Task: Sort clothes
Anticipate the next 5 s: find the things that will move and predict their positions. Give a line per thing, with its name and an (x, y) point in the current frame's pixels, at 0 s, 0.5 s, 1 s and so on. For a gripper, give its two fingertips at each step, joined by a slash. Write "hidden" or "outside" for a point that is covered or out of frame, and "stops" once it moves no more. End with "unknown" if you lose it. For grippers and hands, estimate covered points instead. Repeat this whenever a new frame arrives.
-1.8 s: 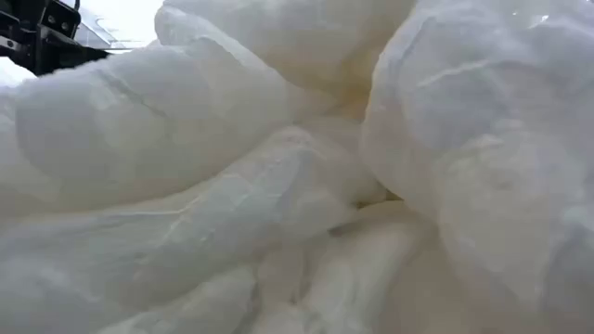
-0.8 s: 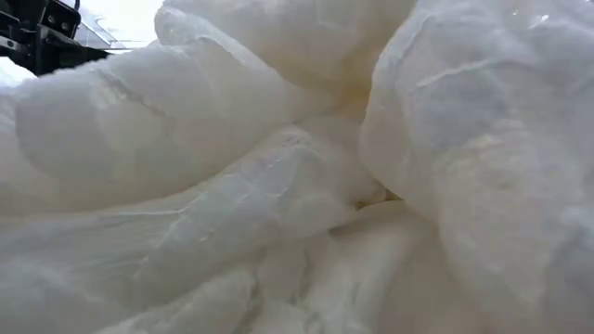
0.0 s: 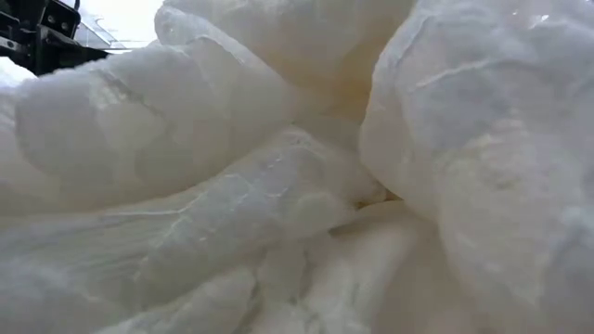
left gripper: (111, 55)/(119, 71) (122, 31)/(142, 43) (122, 32)/(143, 45) (126, 29)/(124, 53) (131, 30)/(112, 60) (139, 40)/(117, 64) (125, 39)/(102, 63) (124, 39)/(101, 63) (121, 39)/(97, 63) (122, 39)/(99, 62) (128, 37)/(108, 55)

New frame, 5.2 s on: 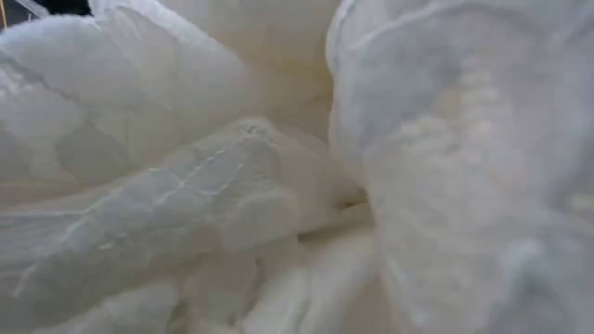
left gripper: (130, 35)/(111, 51) (116, 23)/(97, 32) outside outside outside outside outside outside outside outside outside

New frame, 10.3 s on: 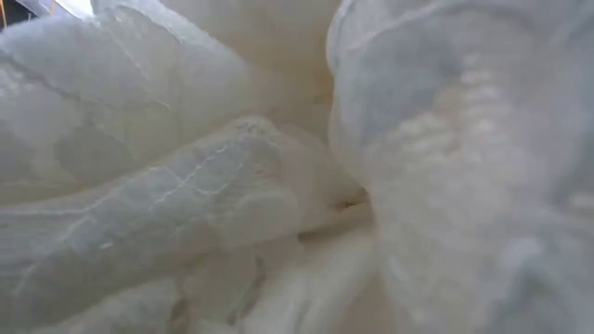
white patterned garment: (298, 169) (298, 169) (298, 169) (296, 169) (281, 179) (271, 186) stops
right gripper: outside outside outside outside (381, 158)/(418, 162) (347, 124)/(390, 126) (325, 102)/(371, 102) (325, 102)/(371, 102) (316, 102)/(362, 102) (306, 102)/(353, 102) (301, 107)/(348, 107)

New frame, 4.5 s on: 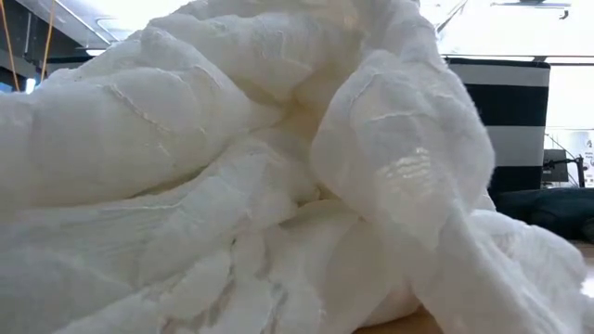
white patterned garment: (271, 186) (271, 186) (271, 186) (271, 186) (278, 183) (315, 171) (351, 160) (372, 134) (332, 54) hidden hidden
right gripper: (306, 102)/(353, 102) (301, 107)/(348, 107) (298, 111)/(340, 111) (303, 109)/(323, 109) (312, 97)/(323, 97) (340, 75)/(351, 75) (369, 52)/(379, 52) (392, 33)/(402, 33) outside outside (422, 79)/(432, 81)

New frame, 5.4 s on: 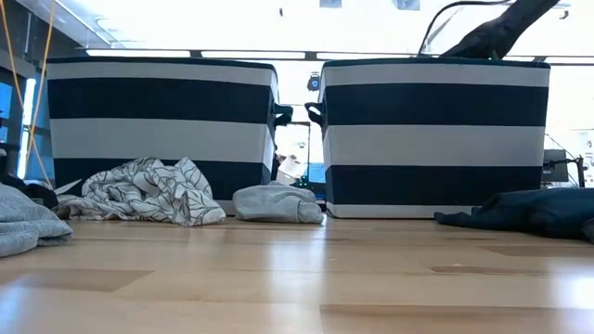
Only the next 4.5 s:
dark grey Puma garment: (590, 231) (590, 231) (590, 231) (590, 231) (587, 231) (550, 213) (423, 118) (295, 22) (269, 14) (242, 6)
navy blue garment: (536, 213) (536, 213) (536, 213) (536, 213) (535, 213) (528, 213) (523, 213) (518, 213) stops
right gripper: (418, 128)/(453, 132) (390, 72)/(427, 79) outside outside outside (580, 215)/(590, 215) outside outside outside outside

